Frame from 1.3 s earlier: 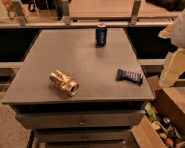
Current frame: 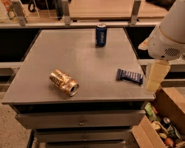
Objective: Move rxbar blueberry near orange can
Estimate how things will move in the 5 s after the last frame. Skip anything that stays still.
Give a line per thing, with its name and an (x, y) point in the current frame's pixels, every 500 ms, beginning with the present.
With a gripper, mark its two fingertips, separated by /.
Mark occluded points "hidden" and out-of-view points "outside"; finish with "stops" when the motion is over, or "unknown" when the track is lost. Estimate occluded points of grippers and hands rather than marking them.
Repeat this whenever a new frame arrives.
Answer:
blue rxbar snack bar: (130, 77) (130, 77) (130, 77) (130, 77) (130, 77) (130, 77) (130, 77) (130, 77) (131, 78) (124, 70) (116, 62)
robot gripper: (139, 48)/(148, 93) (130, 55)/(140, 97) (126, 59)/(134, 98) (124, 60)/(132, 96) (125, 61)/(132, 95) (127, 61)/(132, 92) (128, 64)/(132, 89) (129, 70)/(132, 85) (129, 72)/(132, 83) (122, 64)/(125, 75) (115, 56)/(118, 68)

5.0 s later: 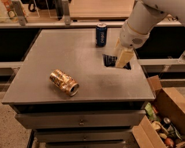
blue rxbar snack bar: (116, 62) (107, 63) (100, 66) (99, 66) (95, 65) (91, 65) (86, 67) (82, 69) (80, 71) (76, 72) (77, 74)
robot gripper: (115, 56)/(118, 68) (105, 57)/(109, 69) (98, 60)/(103, 72) (96, 60)/(103, 71) (92, 60)/(100, 70) (86, 61)/(96, 70) (81, 63)/(91, 71) (77, 64)/(87, 73) (74, 66)/(85, 75) (69, 64)/(85, 75) (61, 57)/(96, 78)

